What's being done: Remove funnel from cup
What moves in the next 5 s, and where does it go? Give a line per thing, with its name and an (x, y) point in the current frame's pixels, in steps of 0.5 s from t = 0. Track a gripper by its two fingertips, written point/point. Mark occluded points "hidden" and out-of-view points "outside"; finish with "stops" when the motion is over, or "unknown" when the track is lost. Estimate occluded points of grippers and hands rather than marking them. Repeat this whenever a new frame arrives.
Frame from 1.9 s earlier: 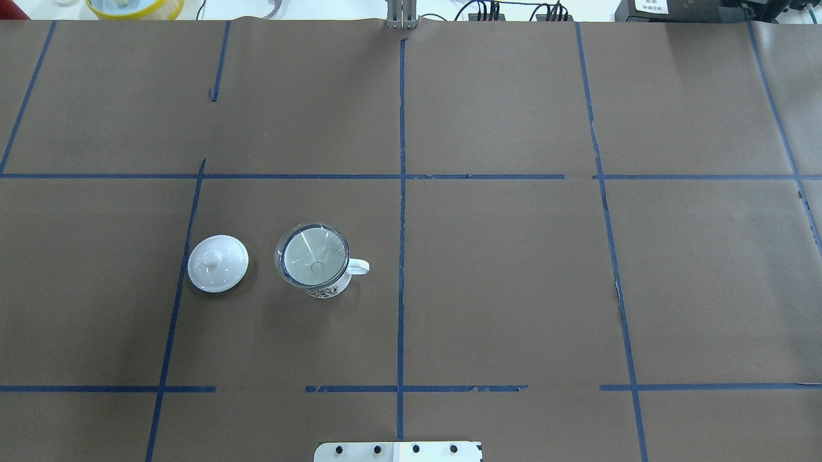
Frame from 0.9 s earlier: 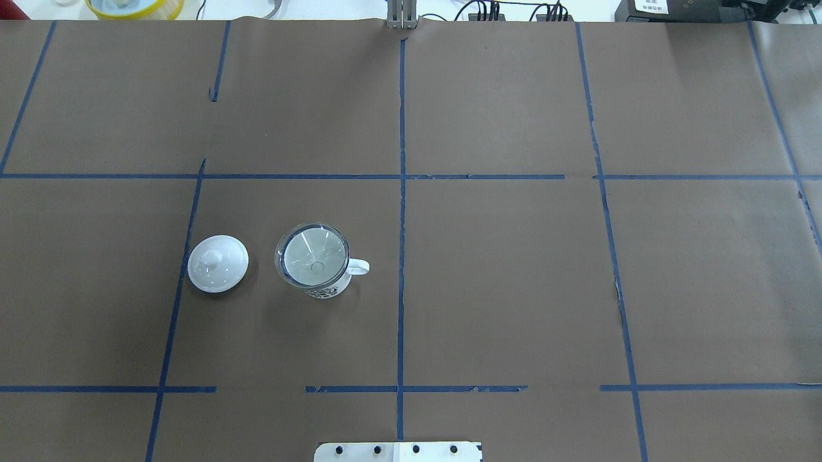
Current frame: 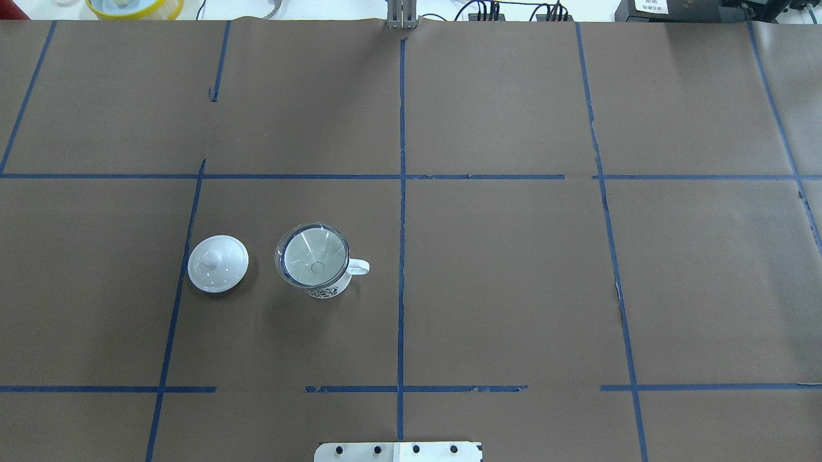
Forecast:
clear glass funnel: (312, 255) (312, 255) (312, 255) (312, 255) (312, 255) (312, 255) (311, 256) (303, 248) (287, 229) (294, 175) (304, 78)
robot's left gripper: outside (127, 117)/(168, 109) (276, 177)/(330, 159) (325, 225)/(378, 209) (329, 242)/(374, 230) (331, 244)/(360, 237) (336, 244)/(351, 240) (339, 244)/(341, 244) (325, 209)/(328, 209) (326, 101)/(327, 99) (304, 33)/(304, 30)

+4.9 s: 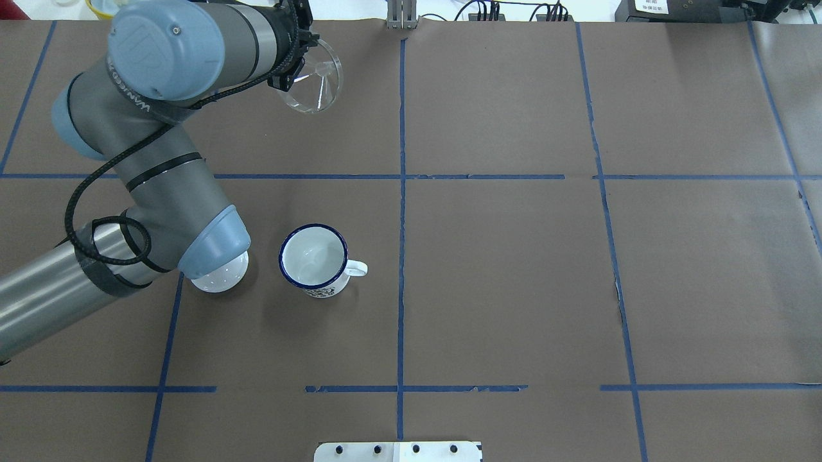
clear glass funnel: (310, 77) (275, 81) (249, 87) stops
robot's left gripper: (311, 40)/(312, 38) (256, 33)/(256, 31) (247, 62)/(247, 61) (255, 71)/(258, 57) (246, 82)/(265, 41) (186, 133)/(228, 111) (119, 160)/(173, 156) (135, 197)/(188, 201) (176, 237)/(227, 238) (186, 247)/(235, 249) (186, 248)/(234, 250)

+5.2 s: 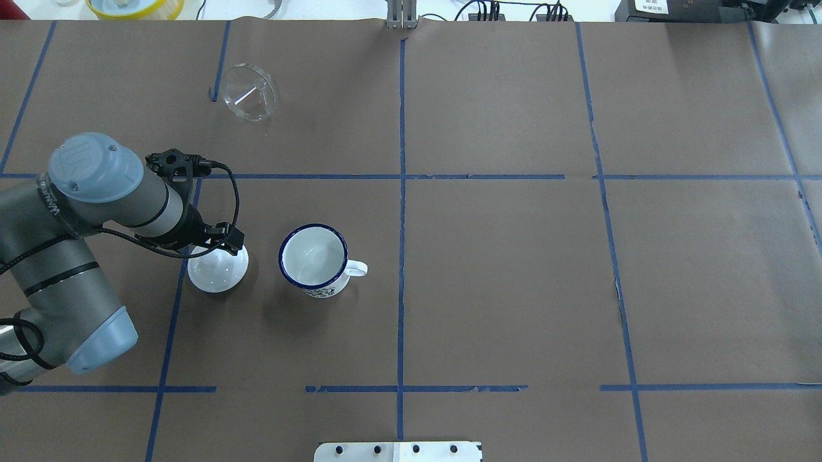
white lid with knob: (217, 263) (217, 263) (217, 263) (219, 261) (222, 257) (262, 241) (293, 235) (311, 247) (313, 257) stops
robot's left gripper: (185, 248)/(234, 250) (192, 249)/(230, 251) (204, 250)/(221, 251) (206, 246)/(223, 247) (209, 242)/(227, 242) (245, 223)/(265, 222) (286, 219)/(306, 217) (299, 234)/(318, 232) (299, 241)/(319, 240) stops

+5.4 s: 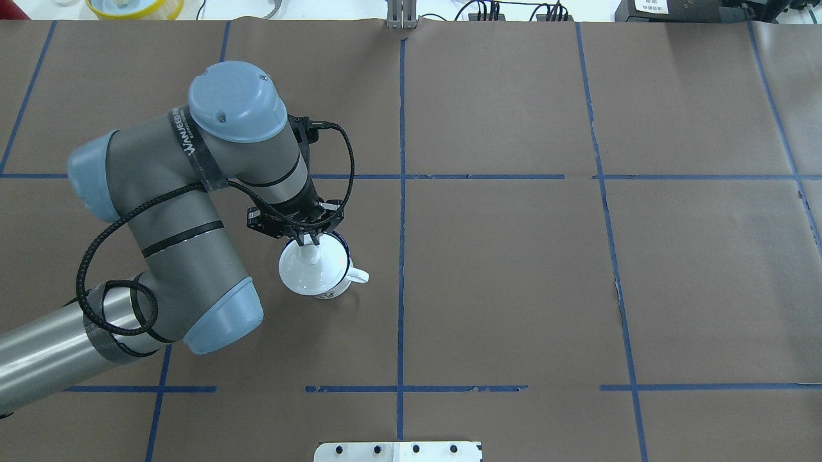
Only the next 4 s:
robot's left gripper: (301, 240)/(317, 239) (283, 226)/(323, 222) (194, 154)/(250, 160) outside/(24, 115) outside outside outside outside outside

